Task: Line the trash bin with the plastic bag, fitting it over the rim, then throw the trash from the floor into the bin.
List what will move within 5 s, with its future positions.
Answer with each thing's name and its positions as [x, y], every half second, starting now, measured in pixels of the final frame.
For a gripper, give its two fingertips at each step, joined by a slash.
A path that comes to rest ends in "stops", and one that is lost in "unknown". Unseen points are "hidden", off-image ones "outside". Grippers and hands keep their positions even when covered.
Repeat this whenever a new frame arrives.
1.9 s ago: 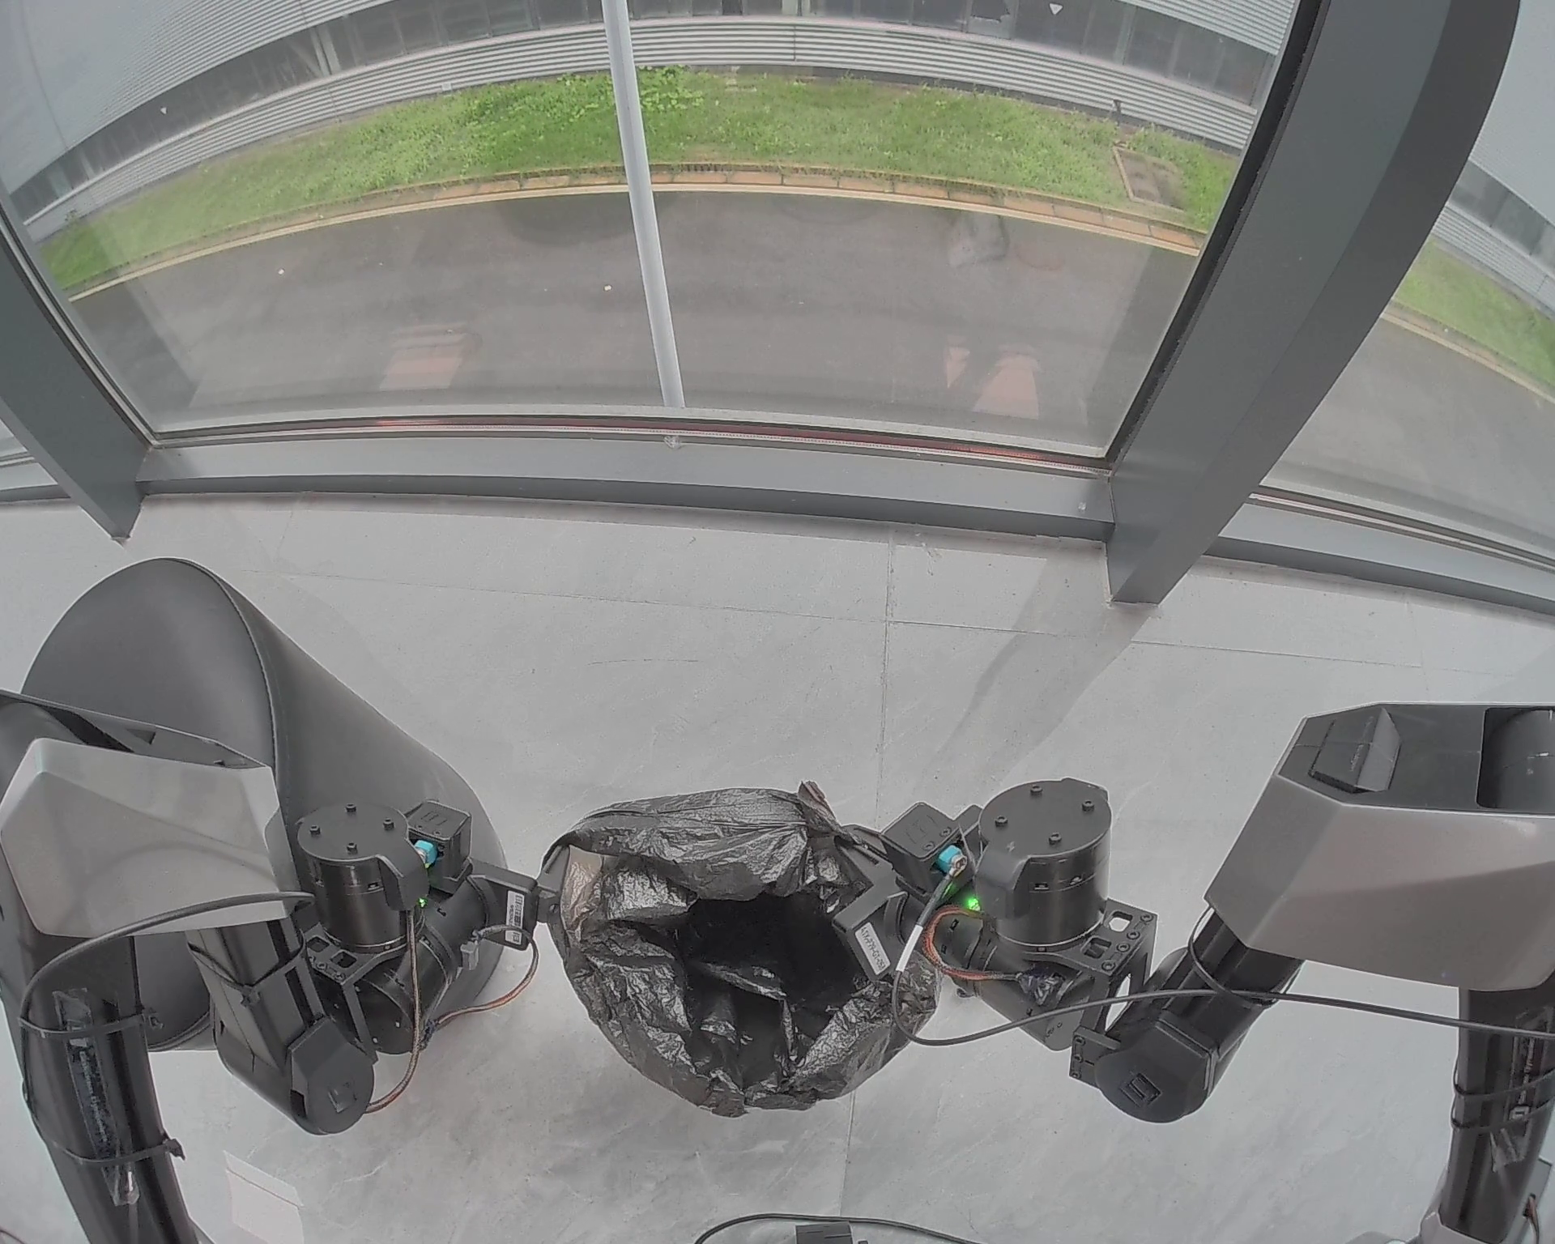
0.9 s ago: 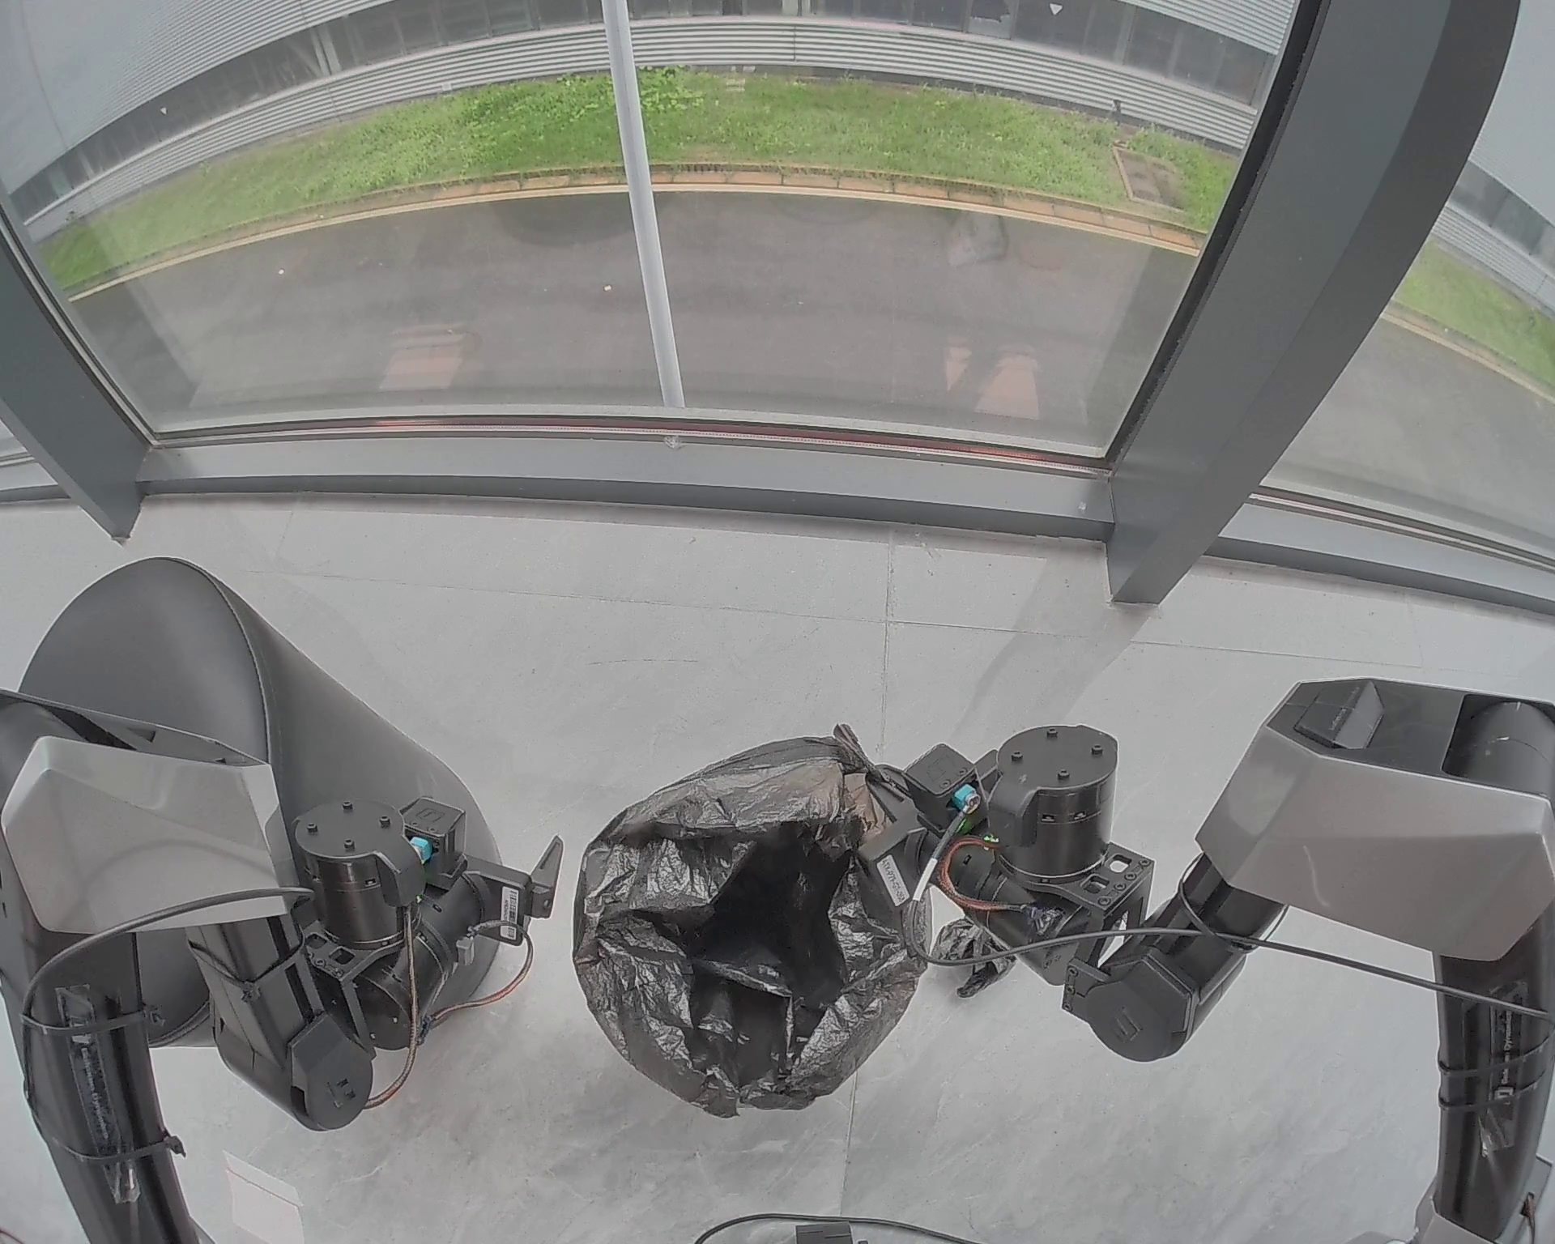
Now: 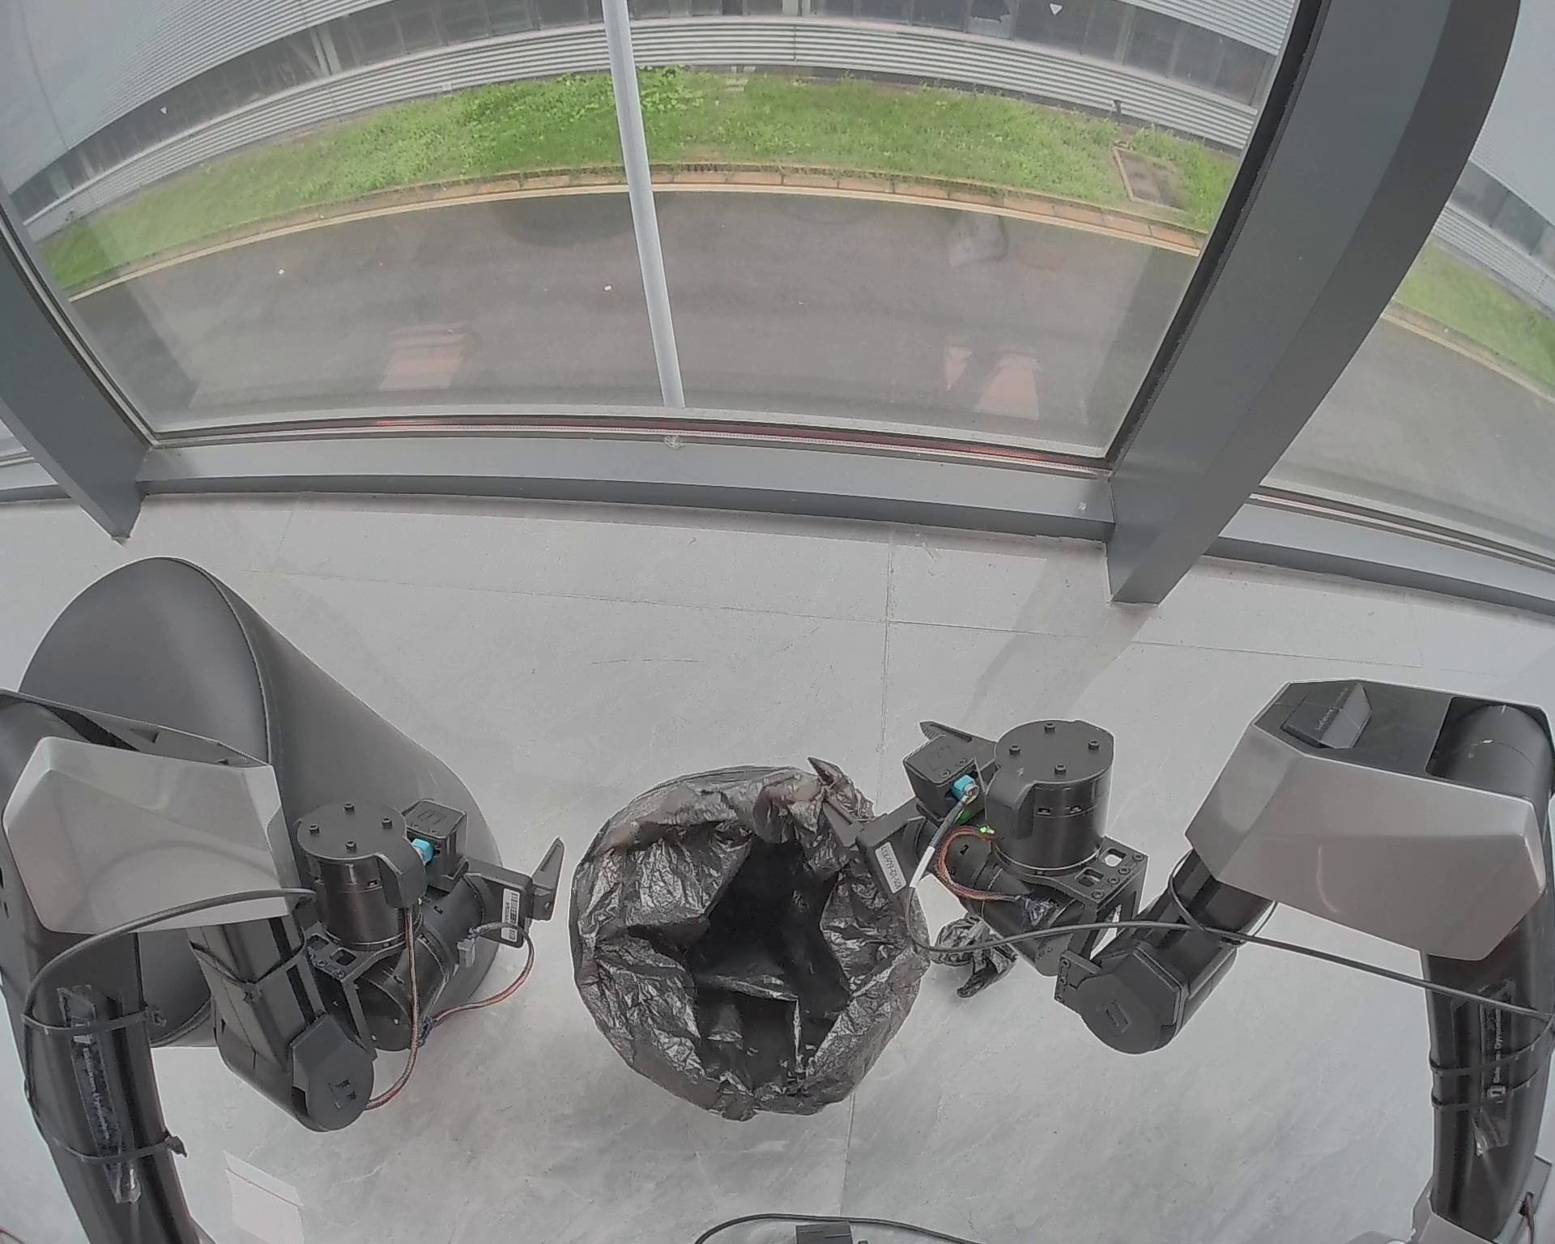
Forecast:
robot's left gripper: [432, 820]/[550, 857] [434, 821]/[551, 858] [434, 821]/[552, 859] [438, 823]/[556, 861] [439, 822]/[557, 861] [440, 822]/[559, 861] [440, 823]/[558, 862] [440, 823]/[559, 862] [442, 824]/[561, 864] [451, 823]/[572, 858] [567, 827]/[710, 871]
robot's right gripper: [830, 795]/[924, 733] [807, 767]/[924, 696] [797, 768]/[917, 698] [856, 752]/[974, 689] [776, 791]/[896, 718] [781, 796]/[897, 729] [810, 788]/[923, 725] [808, 789]/[923, 725] [707, 870]/[829, 787] [676, 874]/[793, 796] [774, 811]/[905, 746]

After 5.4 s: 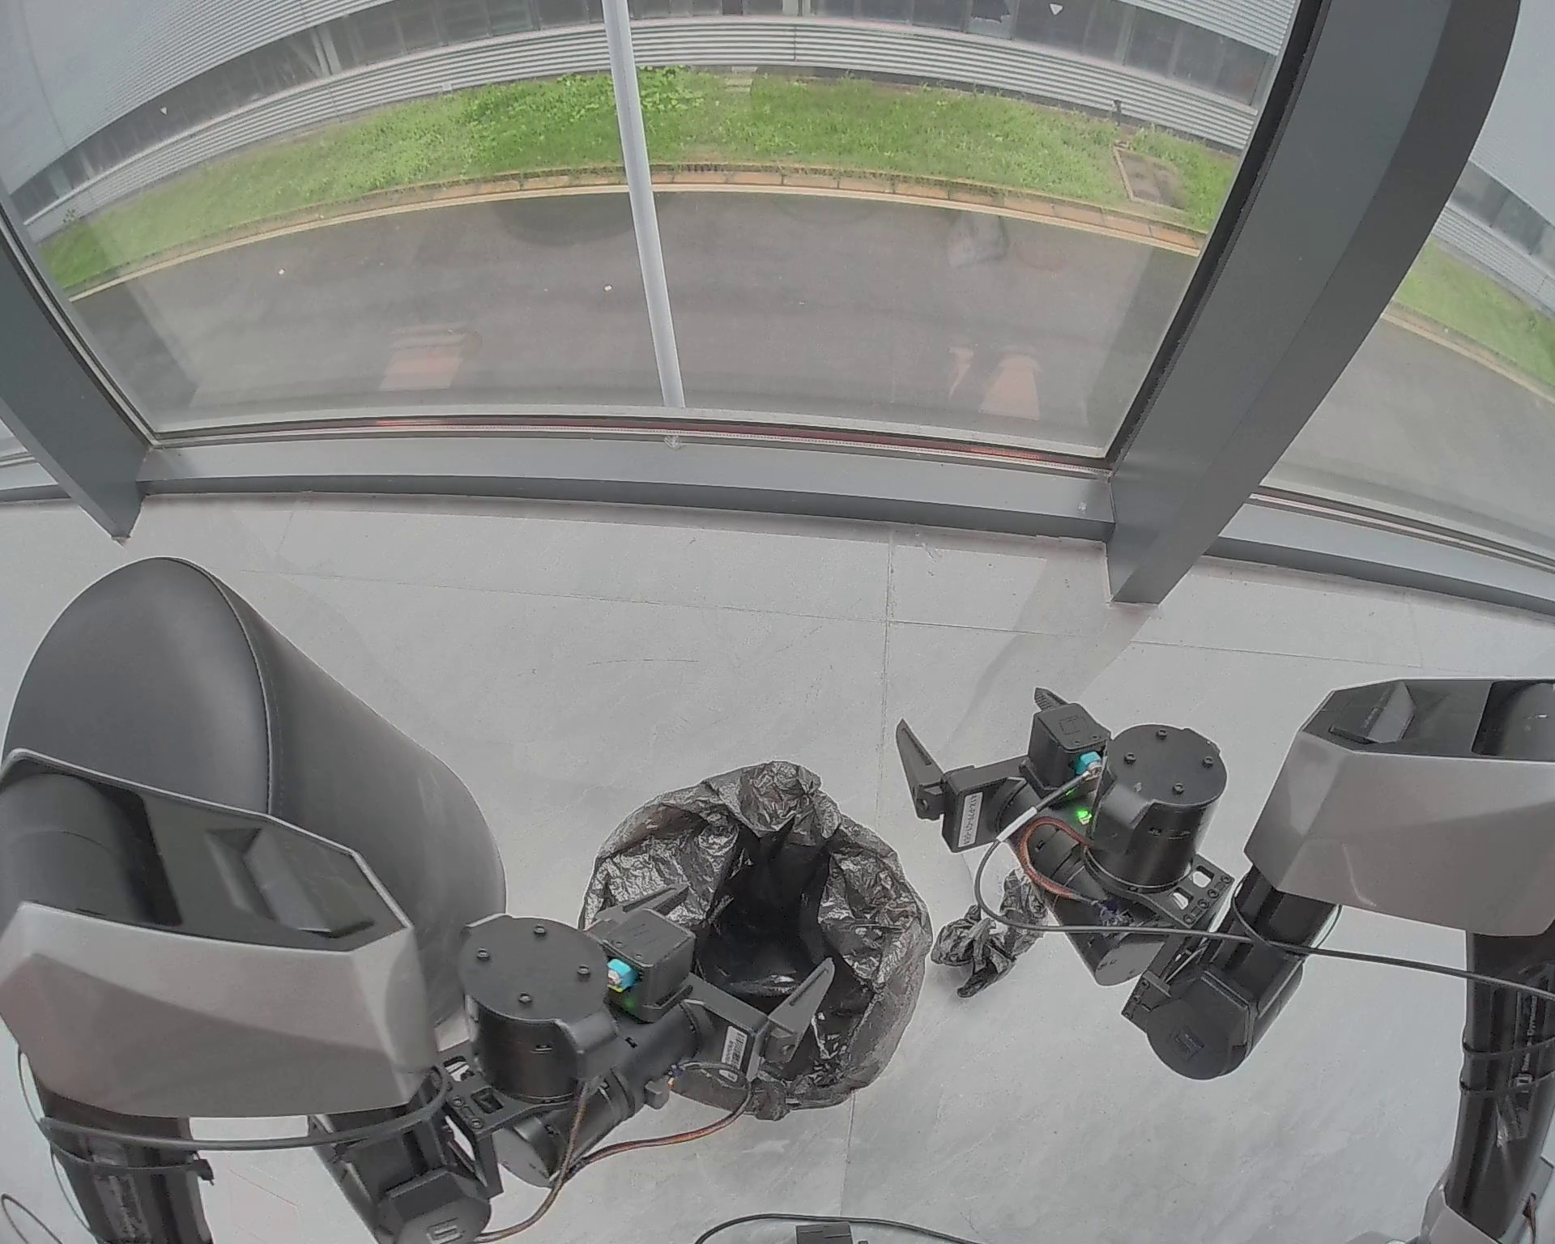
robot's left gripper: [690, 905]/[822, 976] [688, 886]/[806, 950] [685, 893]/[797, 951] [674, 898]/[782, 955] [672, 912]/[775, 972] [703, 871]/[823, 933] [600, 718]/[753, 755] [470, 622]/[608, 630] [446, 607]/[580, 611] [449, 613]/[582, 618] [452, 618]/[584, 624]
robot's right gripper: [908, 728]/[1037, 699] [925, 714]/[1053, 687] [922, 724]/[1048, 696] [920, 734]/[1045, 706] [916, 744]/[1040, 715] [914, 752]/[1037, 722] [924, 768]/[1040, 744] [953, 819]/[1058, 808] [987, 801]/[1086, 801] [987, 797]/[1084, 796] [963, 767]/[1059, 771]

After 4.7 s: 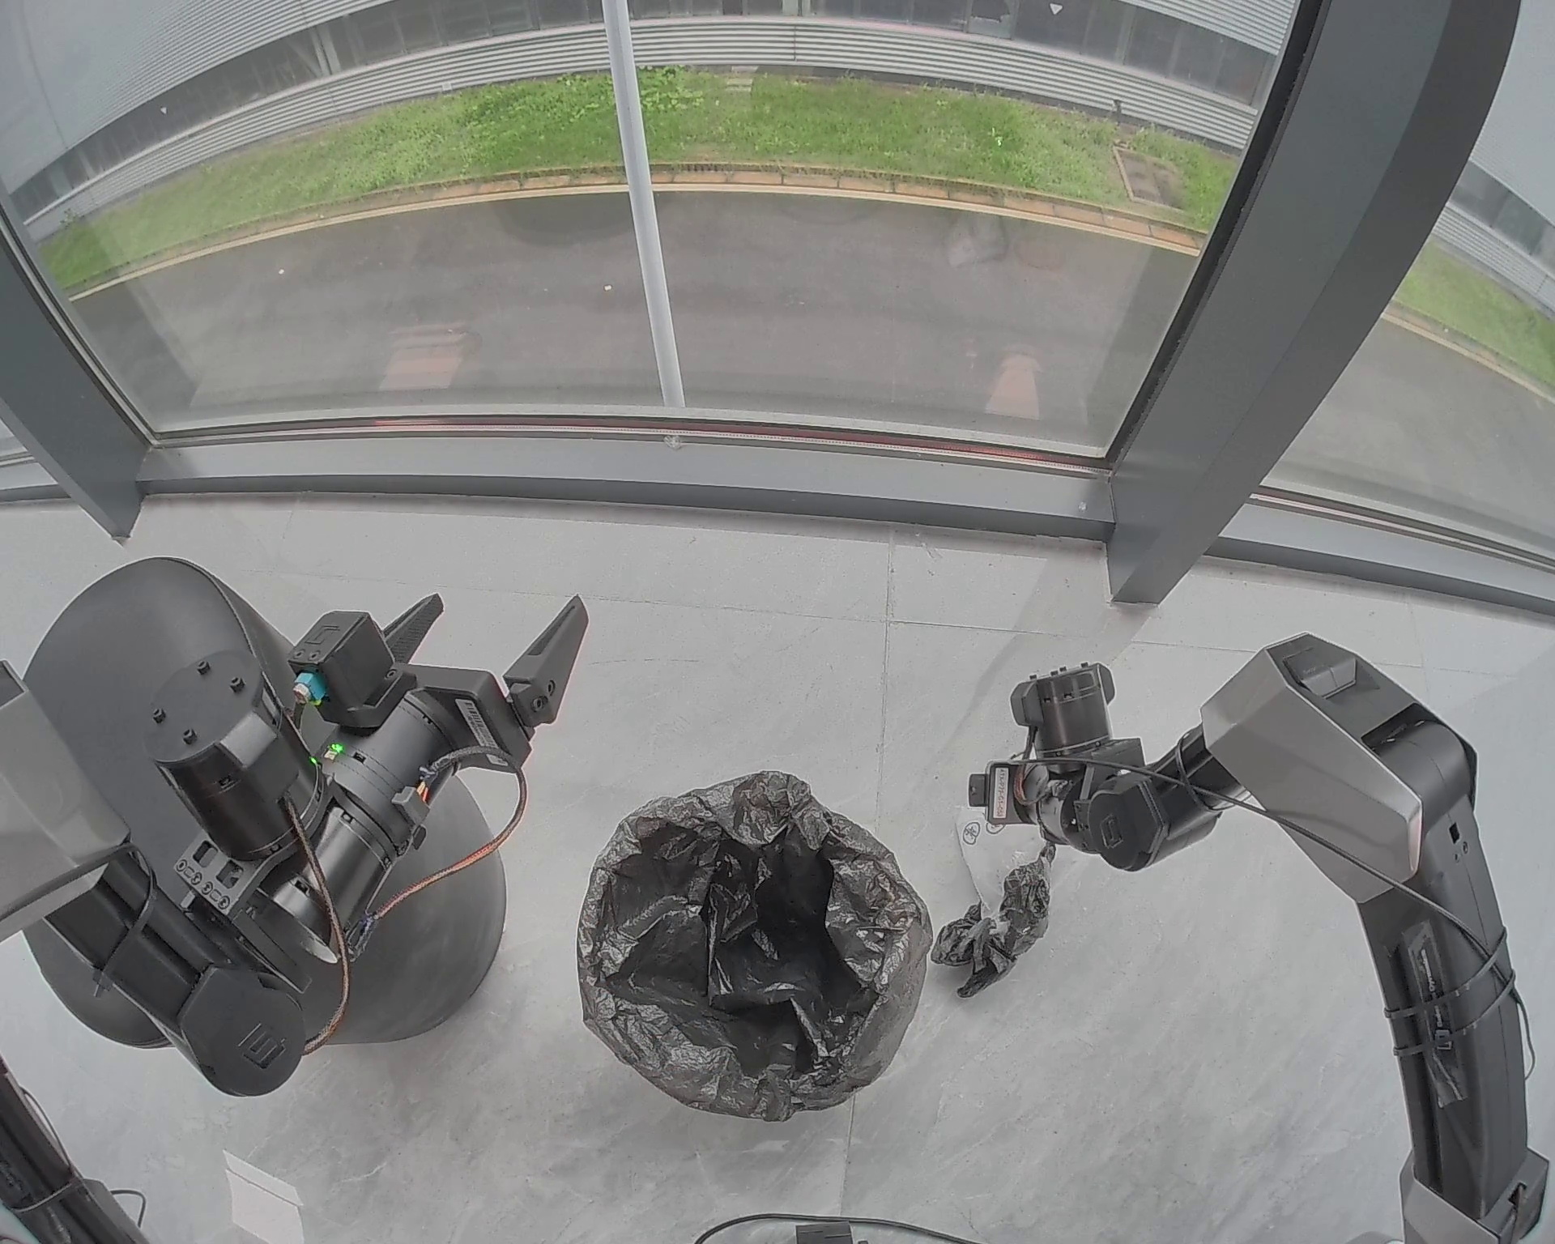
crumpled black and white plastic trash: [996, 904] [996, 904] [991, 911] [995, 863] [998, 814] [1001, 765] [893, 664] [785, 564] [711, 861] [742, 955] [766, 966]
robot's left gripper: [450, 615]/[583, 621] [454, 621]/[586, 627] [457, 626]/[589, 632] [458, 629]/[591, 636] [458, 628]/[590, 635] [453, 621]/[585, 627] [421, 588]/[551, 583] [353, 632]/[483, 616] [245, 625]/[384, 598] [276, 657]/[417, 639] [283, 664]/[423, 648]
robot's right gripper: [979, 782]/[1076, 782] [953, 759]/[1049, 766] [957, 874]/[1051, 885] [994, 896]/[1015, 898] [1004, 890]/[1011, 891] [1038, 759]/[1046, 761] [1048, 534]/[1057, 538] [854, 528]/[869, 530] [743, 853]/[756, 851] [794, 919]/[805, 917] [815, 933]/[825, 931]

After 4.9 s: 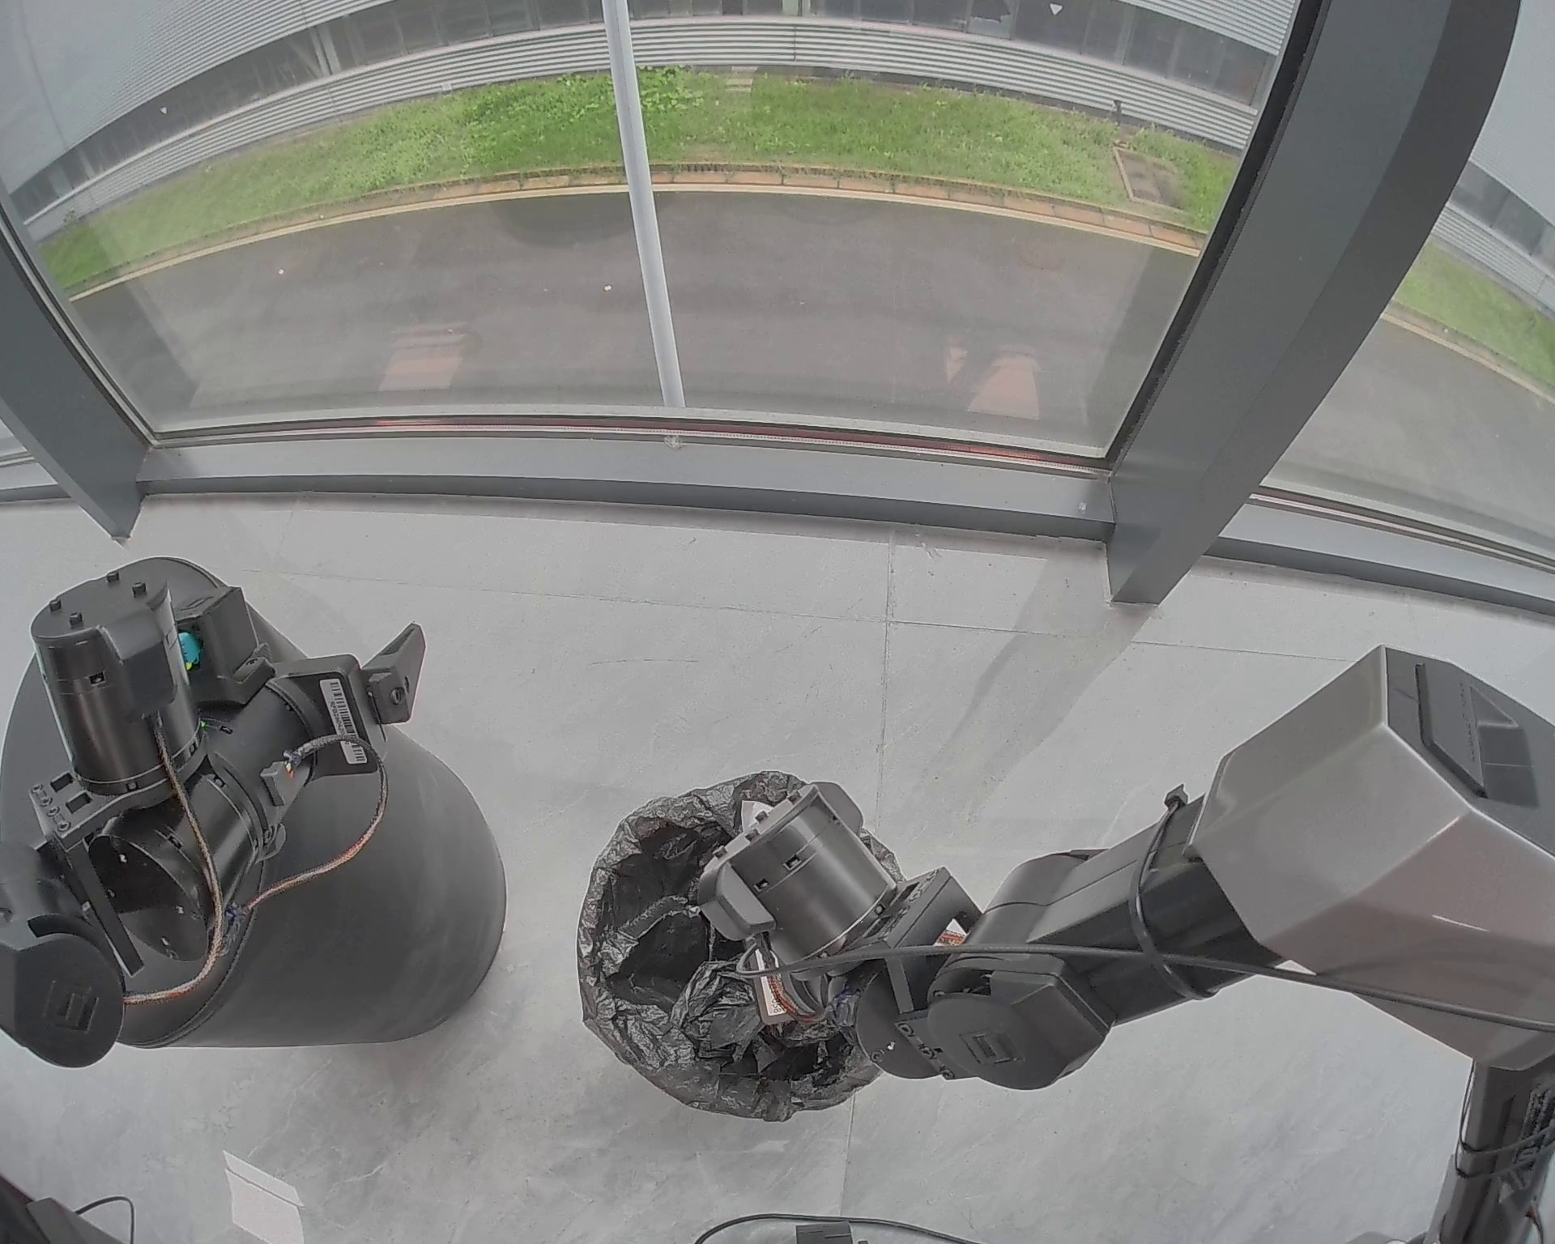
robot's left gripper: [282, 663]/[423, 647] [284, 665]/[424, 650] [283, 663]/[425, 650] [283, 666]/[425, 653] [285, 660]/[426, 645] [293, 672]/[434, 662] [292, 671]/[434, 661] [292, 658]/[432, 644] [270, 637]/[411, 621] [282, 649]/[423, 672] [156, 689]/[294, 750]
robot's right gripper: [815, 933]/[826, 931] [807, 929]/[835, 923] [744, 921]/[885, 897] [720, 922]/[858, 900] [705, 944]/[831, 917] [718, 943]/[837, 916] [718, 926]/[838, 900] [716, 877]/[857, 843] [820, 807]/[974, 763] [1048, 704]/[1200, 677] [1363, 725]/[1479, 712]

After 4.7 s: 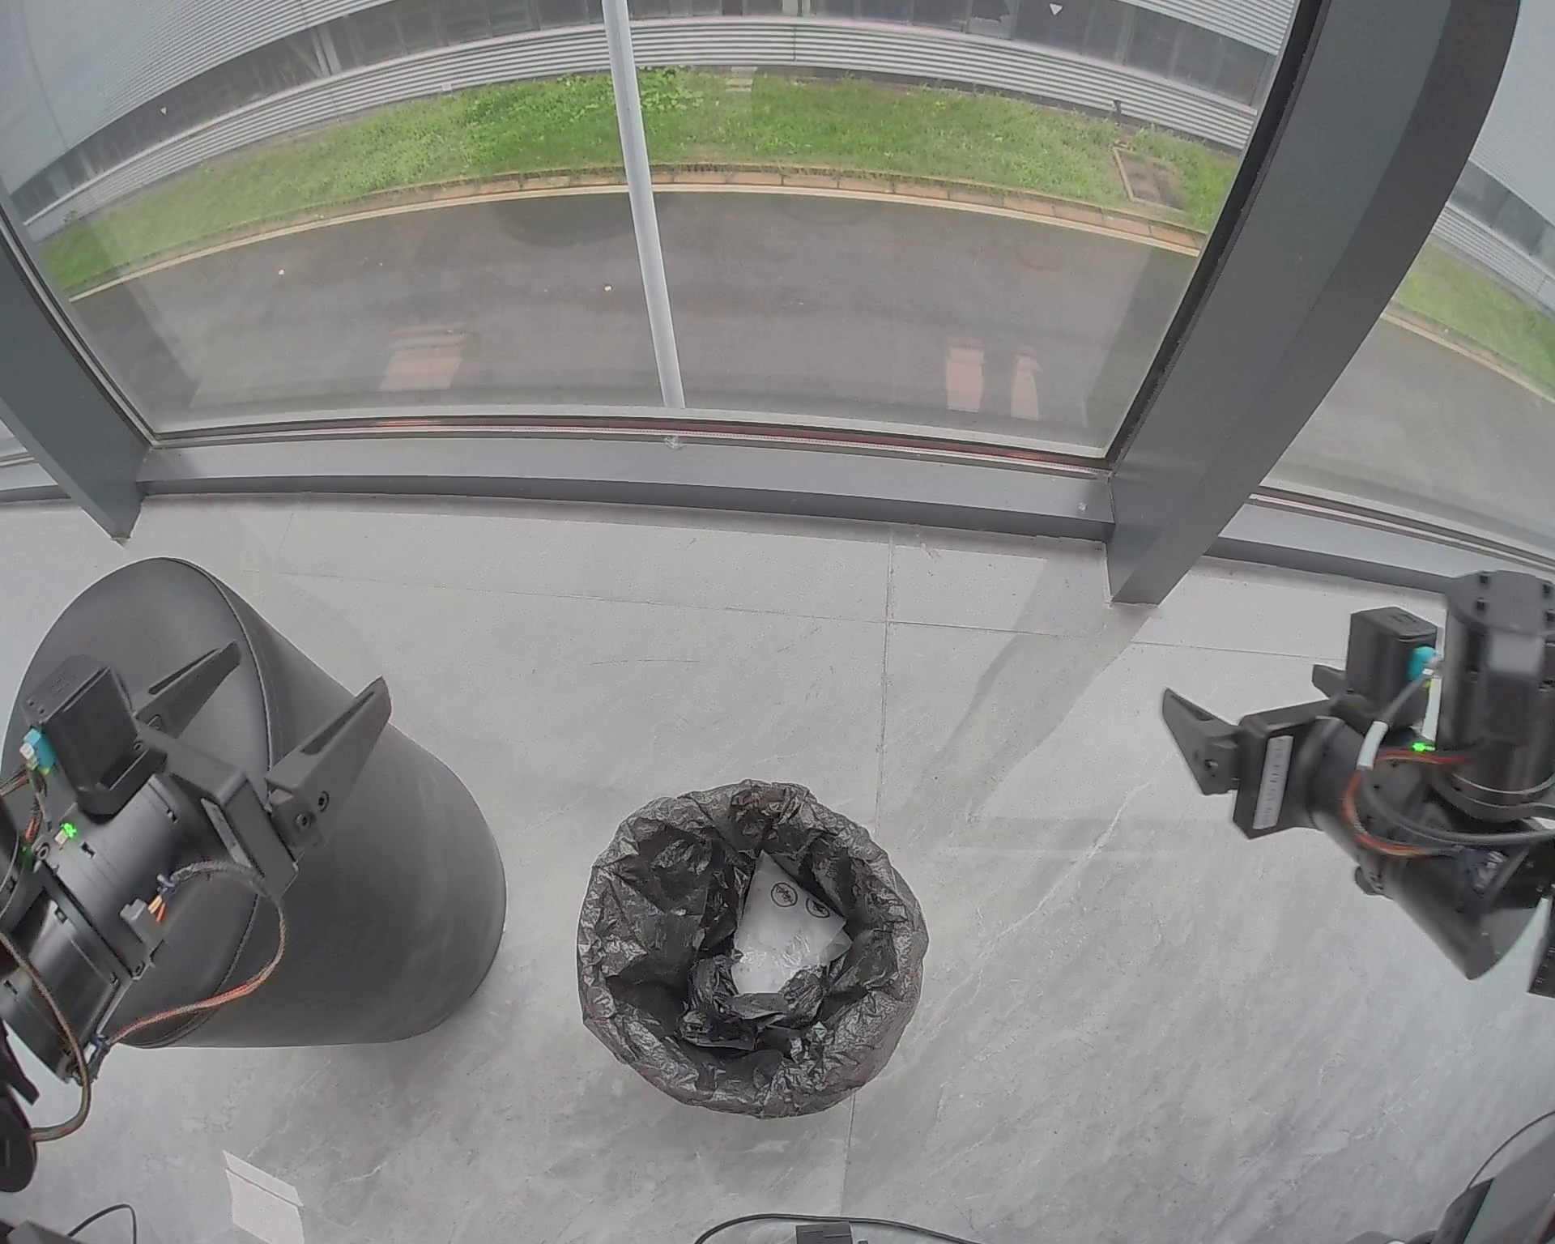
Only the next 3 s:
robot's left gripper: [252, 661]/[392, 702] [85, 733]/[215, 799] outside/[30, 928] outside/[36, 1023] outside/[72, 1033] [41, 1035]/[146, 1084] [82, 1066]/[192, 1122]
robot's right gripper: [1170, 698]/[1312, 677] [1482, 749]/outside outside outside outside [1539, 978]/outside [1551, 984]/[1553, 983]

